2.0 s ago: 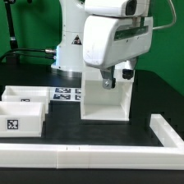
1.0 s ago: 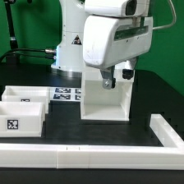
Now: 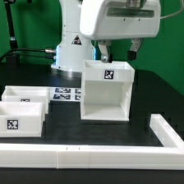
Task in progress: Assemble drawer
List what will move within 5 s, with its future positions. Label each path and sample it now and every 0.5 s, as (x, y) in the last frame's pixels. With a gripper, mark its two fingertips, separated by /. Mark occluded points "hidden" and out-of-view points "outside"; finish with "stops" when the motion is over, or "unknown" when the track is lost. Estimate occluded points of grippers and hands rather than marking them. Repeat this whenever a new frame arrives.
white drawer housing: (107, 91) (107, 91) (107, 91) (107, 91) (107, 91) (107, 91) (106, 91) (106, 91) (104, 95) (103, 102) (113, 111)
robot gripper: (109, 63)/(131, 60) (104, 61)/(131, 60) (114, 61)/(145, 60) (114, 64)/(145, 63) (116, 67)/(143, 67) (121, 70)/(137, 70) (126, 71)/(132, 72) (127, 72)/(131, 72) (126, 74)/(130, 74) (126, 80)/(132, 80) (139, 89)/(145, 89)

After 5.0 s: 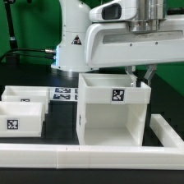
white drawer housing: (113, 111) (114, 110) (104, 108) (112, 107) (120, 106) (128, 107) (138, 109) (143, 112) (146, 115) (147, 117) (147, 118)
robot gripper: (139, 89)/(145, 89) (139, 88)/(145, 87) (130, 87)/(137, 87) (131, 87)/(137, 88) (132, 87)/(136, 89) (135, 89)/(138, 91) (142, 93)/(143, 95) (149, 95)/(151, 98) (152, 98)/(154, 101) (152, 100)/(156, 103) (149, 97)/(160, 103)

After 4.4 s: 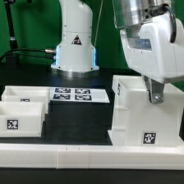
robot gripper: (153, 101)/(155, 103) (150, 97)/(159, 103) (146, 94)/(163, 103) (137, 85)/(157, 92) (118, 76)/(142, 76) (83, 76)/(121, 73) (64, 81)/(105, 77) (54, 88)/(94, 87) (48, 91)/(88, 90) (45, 97)/(82, 97) (31, 107)/(68, 108)

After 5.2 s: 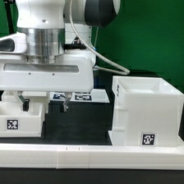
white drawer with knob: (18, 119) (18, 119) (19, 119) (19, 118) (23, 117) (29, 112) (33, 111) (41, 115) (49, 118) (61, 121) (65, 124)
robot gripper: (26, 111)/(62, 112) (31, 114)/(57, 115) (36, 117)/(52, 118) (41, 120)/(47, 121) (45, 118)/(51, 119) (53, 113)/(58, 113) (55, 110)/(61, 110) (57, 111)/(62, 110) (58, 114)/(61, 112) (59, 117)/(61, 114) (61, 120)/(62, 117)

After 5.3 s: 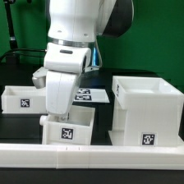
white drawer with knob: (69, 126) (76, 128) (77, 129) (79, 129) (81, 129) (85, 130) (91, 130) (96, 131) (97, 132) (98, 132) (99, 132)
robot gripper: (64, 122)/(66, 119) (68, 124)/(69, 121) (69, 124)/(70, 121) (70, 124)/(70, 121) (71, 125)/(72, 122) (75, 125)/(76, 122) (81, 125)/(82, 122) (85, 126)/(85, 124) (85, 127)/(86, 124) stops

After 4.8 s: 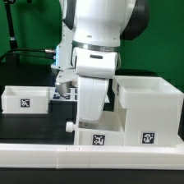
white drawer with knob: (99, 133) (99, 132) (99, 131) (99, 132) (99, 132) (98, 132) (95, 132) (92, 132) (93, 132) (89, 132) (89, 133)
robot gripper: (87, 128)/(87, 125) (87, 128)/(87, 125) (87, 127)/(87, 124) (87, 127)/(87, 124) (85, 128)/(85, 125) (85, 128)/(85, 125) (82, 128)/(82, 125) (80, 128)/(80, 125) (80, 127)/(81, 124) (78, 127)/(78, 124) (77, 128)/(77, 125)

